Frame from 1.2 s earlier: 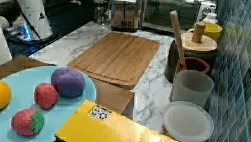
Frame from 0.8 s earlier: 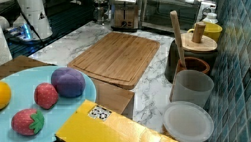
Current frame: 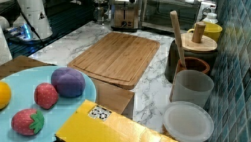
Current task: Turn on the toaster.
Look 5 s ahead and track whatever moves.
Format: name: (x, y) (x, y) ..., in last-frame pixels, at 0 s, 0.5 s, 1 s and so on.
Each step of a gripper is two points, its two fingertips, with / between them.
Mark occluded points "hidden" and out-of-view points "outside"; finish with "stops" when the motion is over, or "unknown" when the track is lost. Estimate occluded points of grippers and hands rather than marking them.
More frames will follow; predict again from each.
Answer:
black toaster lever: (124, 8) (124, 8) (124, 8) (124, 9) (124, 10) (124, 12) (124, 15) (124, 17) stops
robot gripper: outside outside outside outside (122, 9)/(124, 9) (122, 11)/(124, 11) (122, 13)/(124, 13) (122, 15)/(125, 16) stops

